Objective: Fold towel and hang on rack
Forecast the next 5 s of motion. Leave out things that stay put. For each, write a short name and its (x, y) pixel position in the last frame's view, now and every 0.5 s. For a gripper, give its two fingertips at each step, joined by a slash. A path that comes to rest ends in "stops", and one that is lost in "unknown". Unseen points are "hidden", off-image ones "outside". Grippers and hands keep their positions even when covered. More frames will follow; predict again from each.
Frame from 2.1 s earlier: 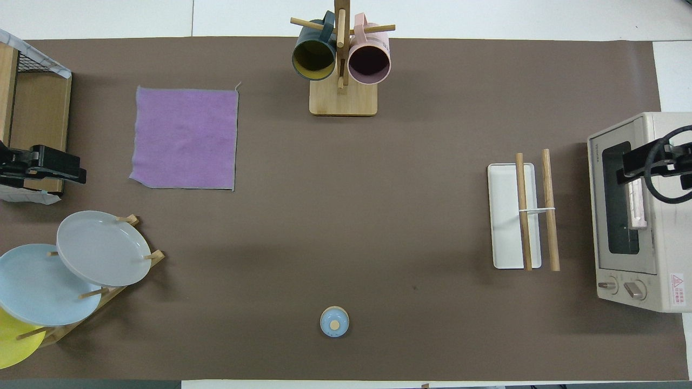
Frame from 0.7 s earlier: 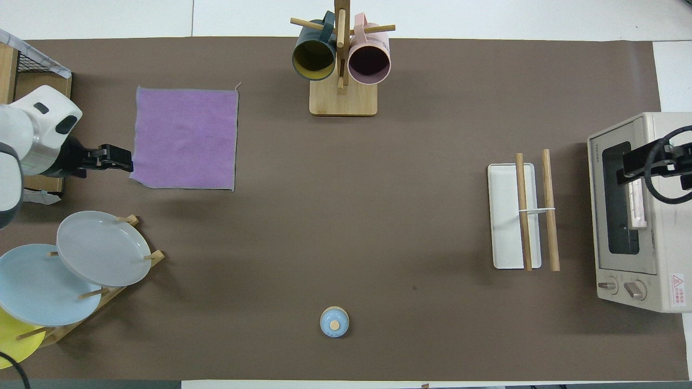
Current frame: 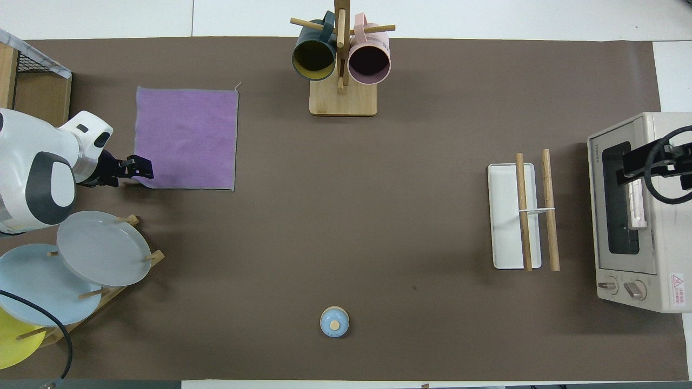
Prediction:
purple and gray towel: (186, 138) (186, 138) (186, 138) (186, 138) (186, 138) (186, 138) (187, 138) (201, 144) (230, 152) stops
robot's left gripper: (148, 173)/(115, 181) (150, 171)/(124, 179) (147, 170)/(127, 177) (146, 169)/(127, 176) (144, 170)/(131, 175) (139, 173)/(139, 173) (133, 166)/(132, 166) (185, 156)/(185, 156) (249, 190)/(248, 189) (256, 185)/(225, 180) (228, 166)/(191, 171)

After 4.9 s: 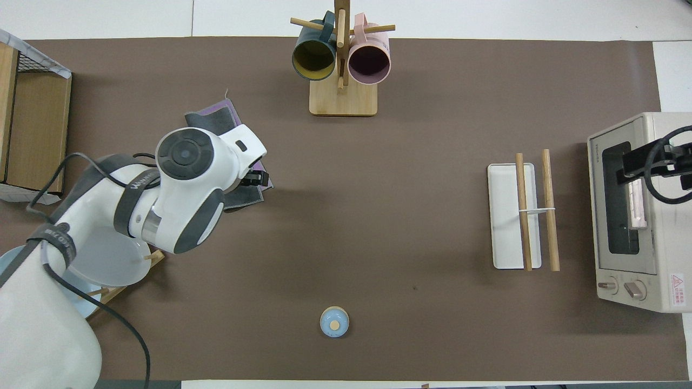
purple and gray towel: (229, 155) (229, 155) (229, 155) (230, 154) (230, 153) (230, 153) (225, 157) (226, 179) (244, 177) (298, 185) (344, 203)
robot's left gripper: (234, 166)/(194, 169) (232, 177)/(200, 187) (235, 184)/(205, 194) (233, 185)/(214, 193) (227, 190)/(224, 191) (226, 189)/(224, 190) (218, 180)/(217, 181) (215, 164)/(214, 167) (249, 163)/(248, 166) (313, 170)/(313, 174) (353, 186)/(354, 190)
robot's right gripper: (686, 179)/(624, 176) (686, 179)/(624, 176) (686, 179)/(624, 176) (686, 179)/(624, 176) (686, 179)/(624, 176) (686, 179)/(624, 176) (661, 171)/(601, 170) (656, 174)/(597, 173) (576, 180)/(539, 140) (500, 160)/(491, 97) (431, 183)/(424, 122)

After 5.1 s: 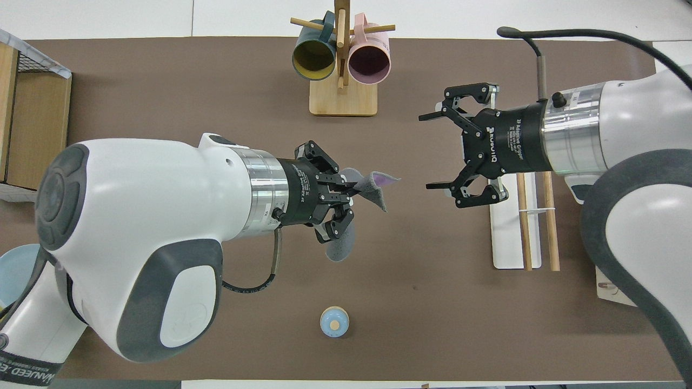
purple and gray towel: (349, 209) (364, 207) (364, 207) (364, 206) (363, 205) (369, 202) (421, 212) (527, 207) (549, 202) (542, 201) (527, 200)
robot's left gripper: (356, 187)/(357, 191) (368, 190)/(369, 193) (370, 192)/(372, 196) (370, 192)/(371, 195) (369, 192)/(371, 196) (369, 191)/(372, 201) (336, 169)/(350, 221) (249, 137)/(243, 190) (187, 125)/(164, 169) (136, 133)/(87, 154) (100, 158)/(40, 162)
robot's right gripper: (427, 182)/(420, 123) (396, 191)/(389, 134) (384, 202)/(376, 147) (384, 204)/(375, 158) (376, 185)/(375, 181) (387, 189)/(387, 188) (479, 195)/(478, 195) (558, 199)/(557, 198) (602, 195)/(601, 195) (604, 201)/(602, 201) (627, 204)/(590, 195)

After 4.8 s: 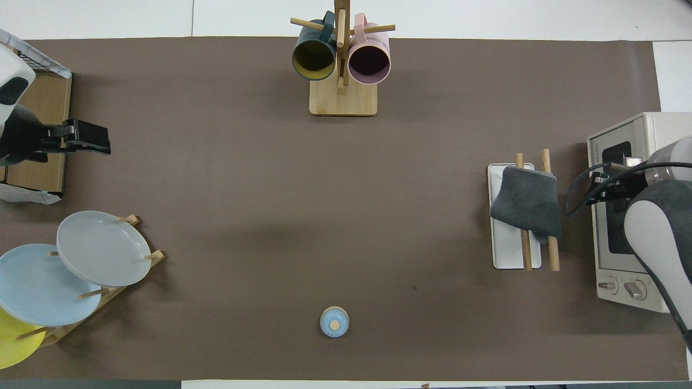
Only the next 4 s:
robot's left gripper: (104, 145)/(45, 154) (110, 170)/(51, 172) stops
robot's right gripper: (615, 203)/(594, 198) (646, 198)/(594, 189) (670, 189)/(606, 187) (672, 171)/(609, 175) (675, 159)/(611, 164) (670, 163)/(606, 168) (661, 163)/(596, 167) (670, 167)/(604, 169) (671, 162)/(605, 163)

